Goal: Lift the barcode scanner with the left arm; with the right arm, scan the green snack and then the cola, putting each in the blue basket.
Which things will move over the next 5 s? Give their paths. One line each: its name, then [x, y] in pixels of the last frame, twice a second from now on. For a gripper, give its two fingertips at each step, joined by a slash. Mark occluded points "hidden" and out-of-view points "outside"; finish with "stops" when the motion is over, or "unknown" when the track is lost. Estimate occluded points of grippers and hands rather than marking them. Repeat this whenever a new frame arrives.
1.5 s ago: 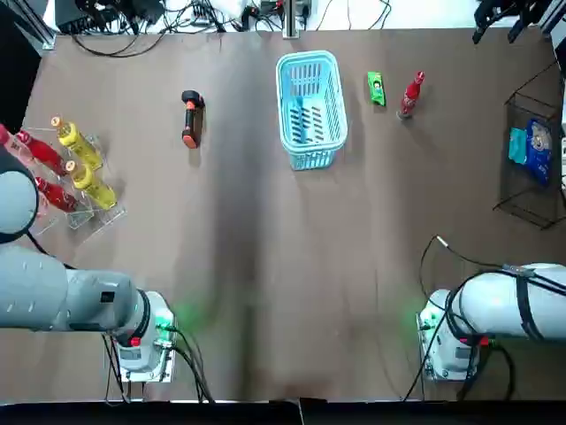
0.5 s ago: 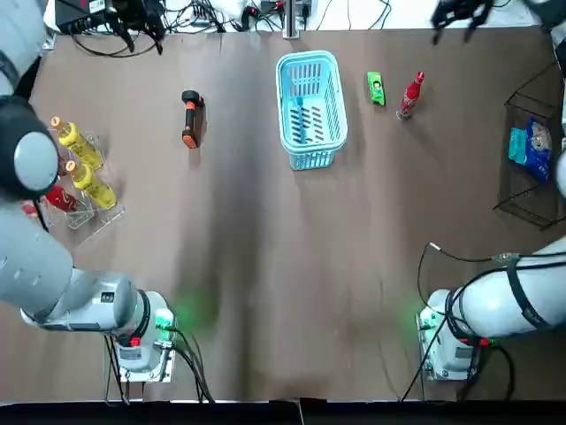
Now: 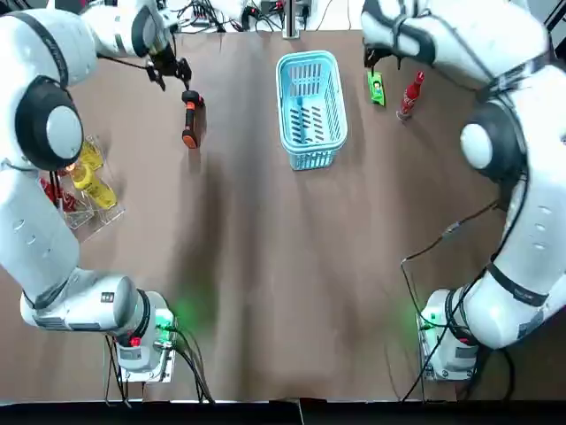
black and orange barcode scanner: [192, 118] [192, 118] [192, 118] [192, 118] [190, 118] [188, 100] [185, 81] [192, 66] [207, 58] [213, 59] [216, 56]
green snack pack: [376, 89] hidden hidden hidden hidden hidden [364, 65] [359, 55] [345, 37] hidden hidden
left gripper: [164, 89]/[187, 89] [168, 100]/[192, 98] [173, 110]/[196, 108] [178, 119]/[198, 116] [183, 119]/[194, 117] [182, 100]/[192, 98] [181, 78]/[190, 77] [189, 63]/[199, 61] [204, 55]/[215, 53] [209, 56]/[221, 53] [213, 53]/[223, 49]
right gripper: [371, 73]/[399, 69] [369, 81]/[395, 77] [367, 89]/[391, 86] [366, 94]/[387, 92] [371, 93]/[383, 91] [366, 80]/[376, 79] [361, 66]/[370, 65] [358, 48]/[364, 52] [347, 28]/[351, 34] outside outside

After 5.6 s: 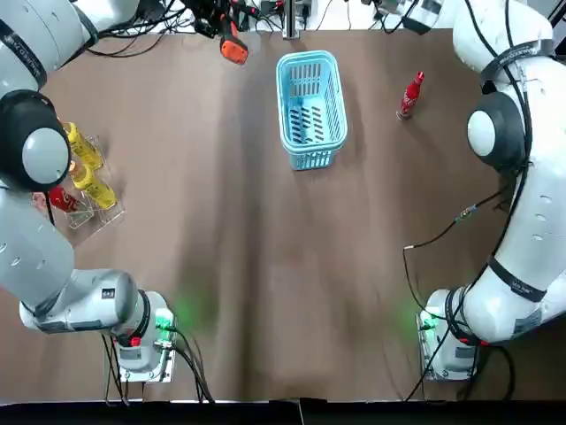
black and orange barcode scanner: [233, 32] [247, 19] [261, 8] [269, 10] [269, 2] [273, 7] [266, 24] [252, 39] [236, 52] [222, 57] [220, 57]
green snack pack: hidden hidden hidden hidden hidden [300, 11] [305, 40] [304, 82] [301, 135] stops
left gripper: [226, 26]/[238, 19] [241, 16]/[250, 9] [255, 8]/[261, 0] [264, 13]/[269, 3] outside [267, 10]/[271, 2] [261, 24]/[266, 14] [246, 37]/[255, 29] [230, 50]/[241, 44] [217, 53]/[229, 50] [215, 54]/[227, 50]
right gripper: outside outside [309, 0]/[315, 6] [309, 0]/[315, 6] [307, 0]/[312, 7] [302, 7]/[306, 15] [308, 34]/[311, 41] [309, 65]/[313, 73] [313, 70]/[325, 84] [323, 57]/[343, 74] [367, 56]/[389, 68]

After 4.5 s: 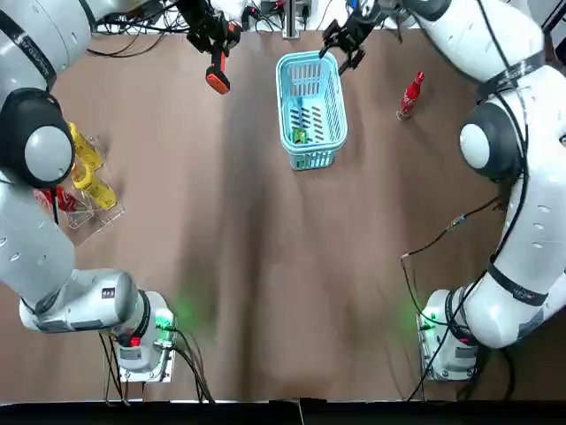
black and orange barcode scanner: [222, 57] [220, 57] [218, 57] [217, 63] [217, 65] [217, 65] [217, 66] [217, 66] [217, 66] [219, 60] [243, 58]
red cola bottle: [410, 97] [410, 97] [410, 97] [410, 97] [410, 97] [410, 97] [410, 97] [409, 97] [409, 95] [407, 74] [366, 61]
left gripper: [218, 53]/[229, 50] [215, 54]/[227, 50] [213, 54]/[225, 51] [213, 59]/[225, 56] [213, 61]/[225, 59] [213, 62]/[225, 59] [213, 62]/[225, 59] [213, 62]/[225, 59] [213, 62]/[225, 59] [216, 57]/[227, 54] [238, 56]/[249, 51]
right gripper: [320, 58]/[340, 74] [364, 56]/[386, 68] [409, 54]/[432, 62] [410, 68]/[433, 74] [408, 80]/[426, 85] [409, 84]/[425, 89] [410, 84]/[424, 88] [413, 82]/[423, 85] [414, 79]/[423, 83] [414, 55]/[424, 59] [376, 39]/[386, 43]

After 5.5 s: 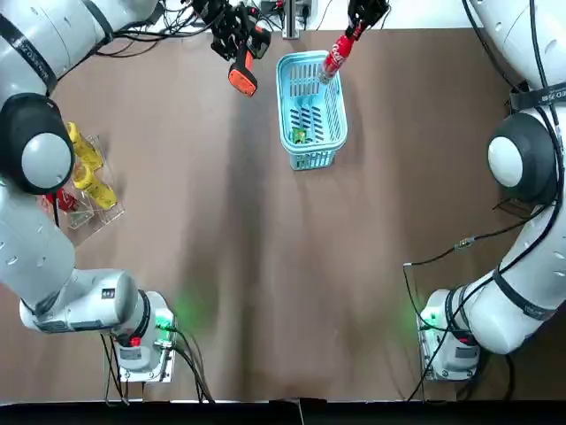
black and orange barcode scanner: [249, 60] [261, 66] [272, 65] [278, 59] [284, 58] [285, 57] [284, 60] [256, 50] [216, 73] [204, 104] [204, 121]
red cola bottle: [336, 57] [323, 51] [320, 47] [319, 46] [319, 46] [321, 49] [328, 63] [323, 89] [320, 112] [317, 125] [315, 130]
left gripper: [243, 58]/[255, 53] [255, 64]/[267, 58] [266, 63]/[277, 57] [272, 58]/[283, 52] [278, 56]/[289, 51] [279, 54]/[291, 50] [278, 57]/[290, 52] [249, 48]/[261, 43] [210, 71]/[221, 68] [198, 103]/[210, 101] [197, 119]/[210, 117]
right gripper: [348, 35]/[357, 40] [336, 29]/[346, 35] [335, 24]/[344, 30] [335, 23]/[344, 29] [335, 23]/[344, 29] [335, 27]/[344, 33] [339, 42]/[349, 47] [329, 68]/[340, 72] [322, 91]/[333, 94] [316, 108]/[326, 110] [312, 117]/[322, 118]

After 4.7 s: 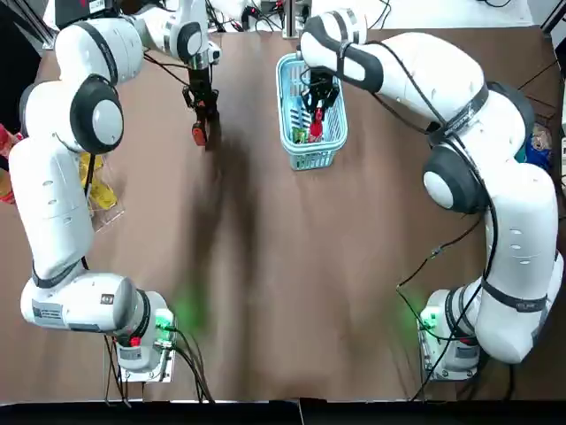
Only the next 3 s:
left gripper: [198, 116]/[210, 114] [196, 119]/[210, 118] [184, 90]/[208, 92] [164, 59]/[191, 61] [141, 30]/[171, 33] [111, 31]/[141, 33] [108, 31]/[138, 34]
right gripper: [313, 115]/[323, 117] [311, 118]/[322, 119] [304, 118]/[326, 118] [330, 75]/[355, 76] [363, 31]/[390, 34] [424, 21]/[451, 21] [454, 25]/[483, 21]

